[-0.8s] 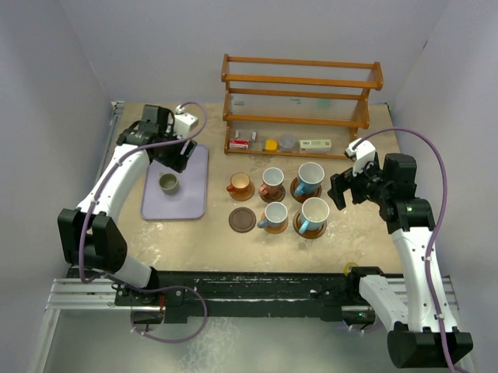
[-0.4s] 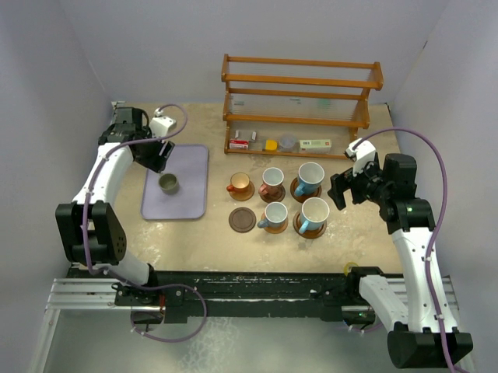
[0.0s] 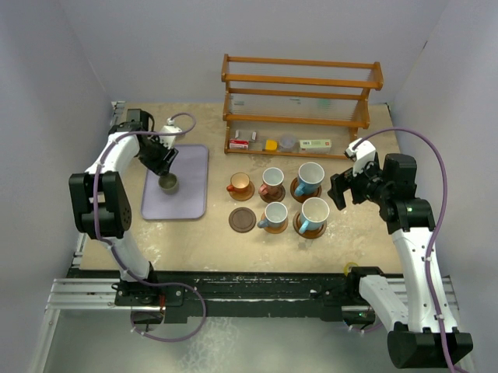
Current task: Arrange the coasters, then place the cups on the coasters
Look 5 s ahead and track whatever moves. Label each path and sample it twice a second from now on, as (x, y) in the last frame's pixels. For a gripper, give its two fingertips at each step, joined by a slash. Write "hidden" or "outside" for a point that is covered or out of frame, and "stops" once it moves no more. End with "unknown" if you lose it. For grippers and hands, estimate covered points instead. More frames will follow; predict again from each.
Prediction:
small gray-green cup: (169, 183) (169, 184) (170, 186) (170, 188) (169, 193) (170, 196) (180, 198) (205, 201) (228, 208) (239, 214) (240, 216)
robot's left gripper: (159, 167)/(168, 174) (169, 171)/(174, 179) (177, 177)/(178, 184) (170, 185)/(172, 189) (165, 188)/(169, 194) (171, 188)/(173, 192) (180, 189)/(181, 190) (203, 192)/(204, 194) (229, 200)/(230, 201) (236, 207)/(237, 209) (236, 210)/(237, 211)
robot's right gripper: (329, 191)/(354, 176) (329, 191)/(354, 176) (329, 191)/(354, 176) (329, 191)/(354, 176) (328, 192)/(353, 176) (328, 192)/(353, 176) (329, 191)/(353, 176) (330, 192)/(356, 176) (333, 190)/(359, 176) (340, 182)/(369, 169) (343, 182)/(373, 171)

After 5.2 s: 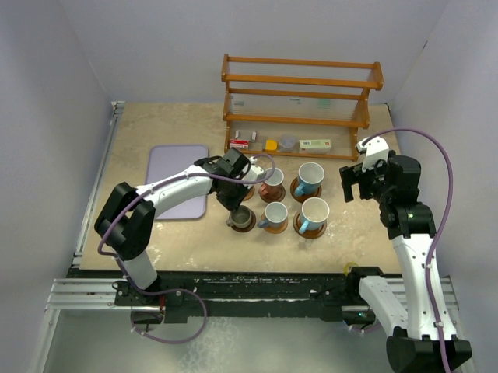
robot's left gripper: (236, 210)/(237, 211) (236, 211)/(237, 212) (236, 211)/(237, 213) (235, 210)/(238, 213) (233, 199)/(243, 210) (209, 172)/(226, 184) (148, 145)/(180, 154) (118, 151)/(152, 151) (117, 152)/(152, 152) (117, 155)/(152, 157) (114, 157)/(149, 159)
robot's right gripper: (343, 182)/(373, 171) (343, 180)/(374, 169) (343, 180)/(374, 169) (343, 180)/(373, 169) (342, 180)/(372, 169) (343, 178)/(372, 165) (347, 164)/(378, 153) (350, 165)/(382, 160) (358, 167)/(393, 164) (358, 171)/(393, 167) (358, 172)/(392, 167)

